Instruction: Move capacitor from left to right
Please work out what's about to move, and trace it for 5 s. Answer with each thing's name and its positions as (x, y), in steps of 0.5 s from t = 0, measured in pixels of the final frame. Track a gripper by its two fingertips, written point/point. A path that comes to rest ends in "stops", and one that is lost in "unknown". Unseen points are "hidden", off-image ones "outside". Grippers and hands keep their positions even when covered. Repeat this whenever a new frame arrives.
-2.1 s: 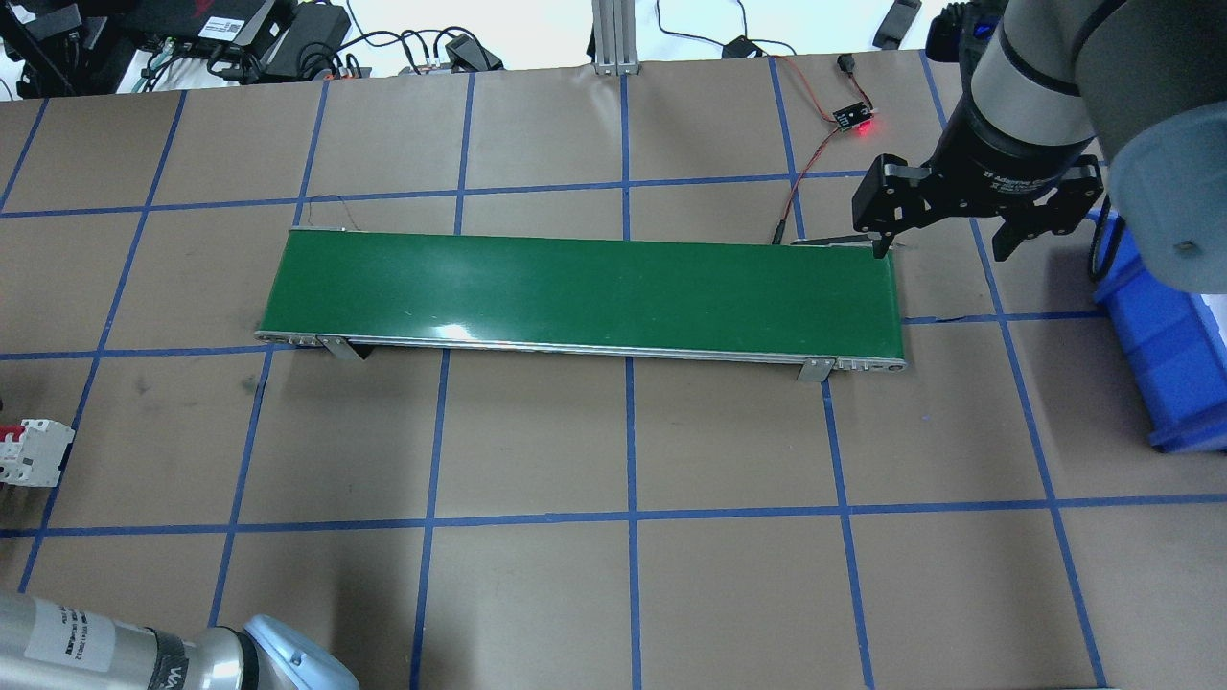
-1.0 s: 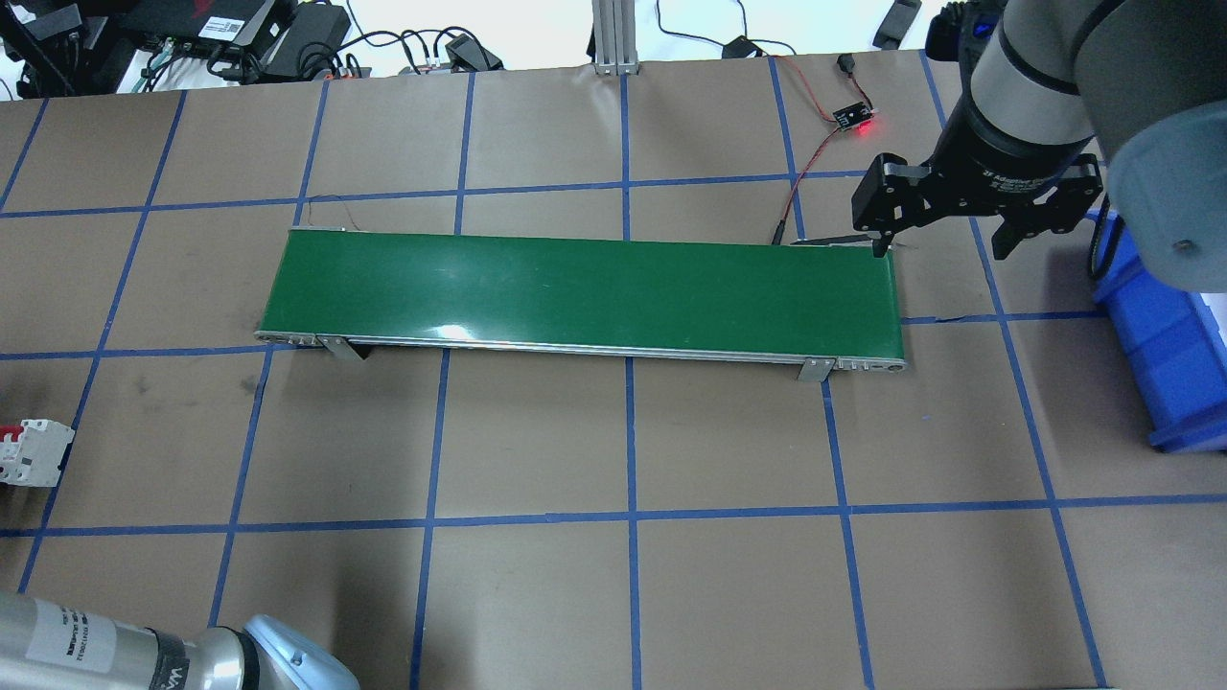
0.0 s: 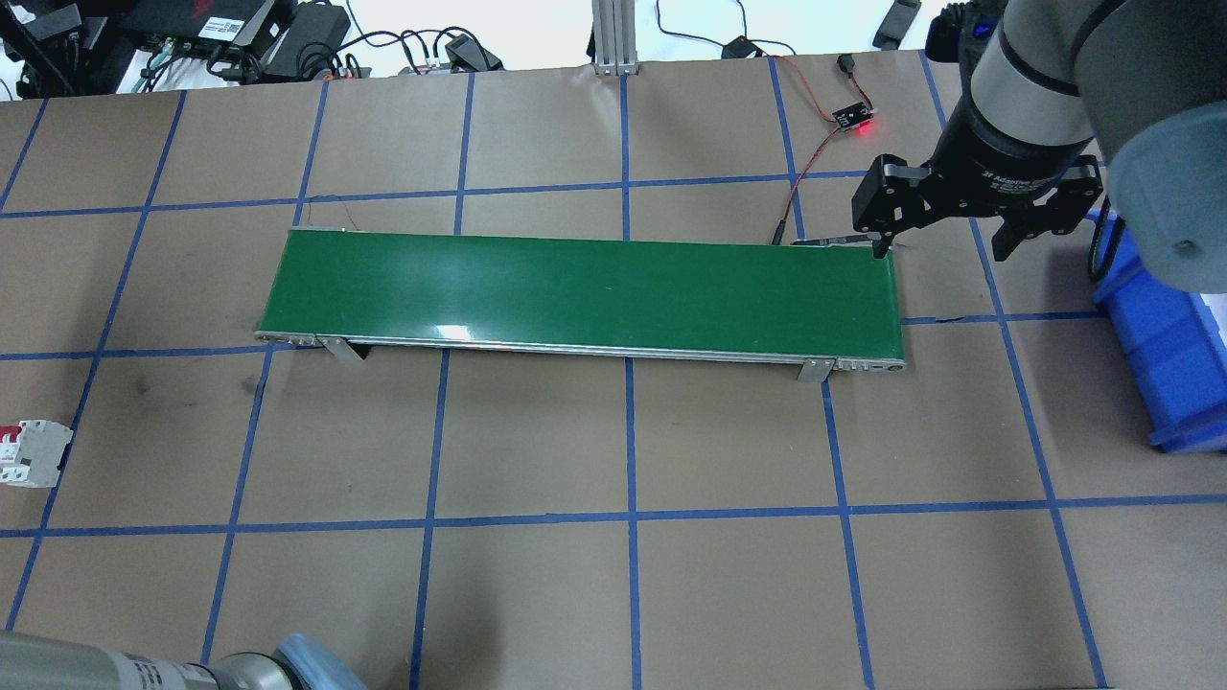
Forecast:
small dark cylindrical capacitor: hidden (153, 272) (252, 276) (313, 275) (332, 274) (350, 274) (399, 274) (425, 276) (461, 276) (494, 278) (527, 279)
robot's left gripper: outside (142, 262)/(171, 261) (267, 272)/(293, 270) (304, 276)/(328, 276) (320, 273)/(344, 273) (302, 243)/(362, 242) (283, 254)/(363, 247) (223, 259)/(325, 252) (250, 261)/(352, 254) (261, 260)/(362, 252) (262, 260)/(363, 252)
robot's right gripper: (879, 258)/(988, 261) (879, 258)/(988, 261) (878, 258)/(988, 262) (878, 258)/(988, 262) (878, 259)/(988, 262) (868, 246)/(973, 250) (842, 252)/(934, 255) (791, 282)/(870, 286) (796, 277)/(864, 279) (799, 294)/(862, 298) (796, 299)/(858, 303)

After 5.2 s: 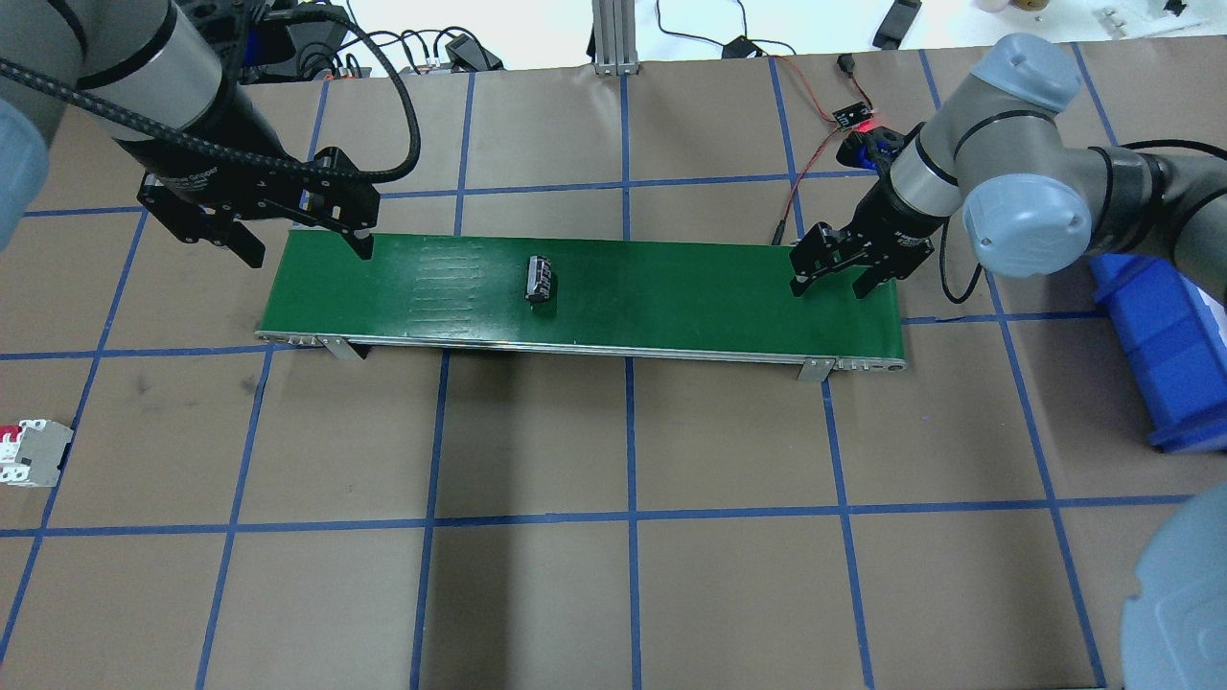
small dark cylindrical capacitor: (539, 280) (570, 280) (595, 282) (631, 283) (668, 283) (700, 285) (732, 286) (766, 288) (797, 288) (844, 266) (986, 218)
robot's right gripper: (796, 297)/(856, 300) (797, 300)/(855, 304) (793, 296)/(855, 303) (790, 288)/(852, 295) (781, 280)/(841, 289) (779, 279)/(838, 289) (760, 281)/(822, 293) (745, 285)/(806, 296) (768, 300)/(814, 305) (814, 286)/(840, 285) (960, 230)/(987, 223)

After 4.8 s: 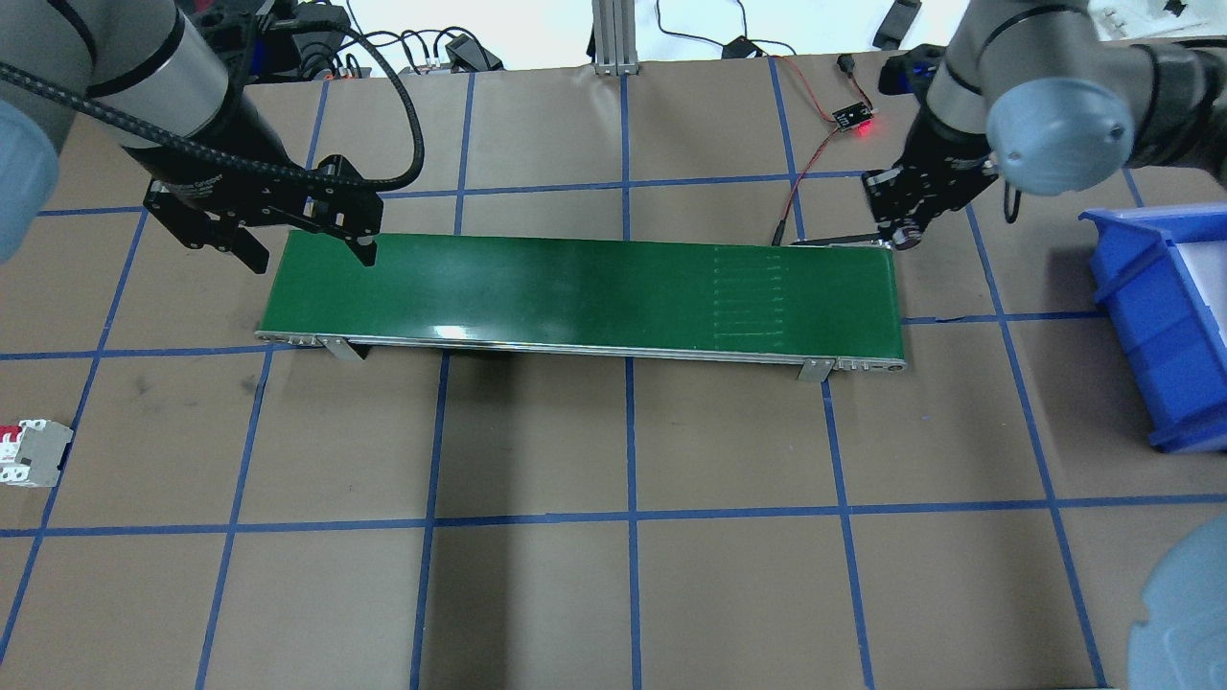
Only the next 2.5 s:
small dark cylindrical capacitor: (901, 228) (1127, 201) hidden hidden hidden (1219, 303)
robot's right gripper: (882, 245)/(909, 241) (1118, 220)/(1143, 207) outside (1219, 314)/outside outside (1149, 238)/(1212, 190)

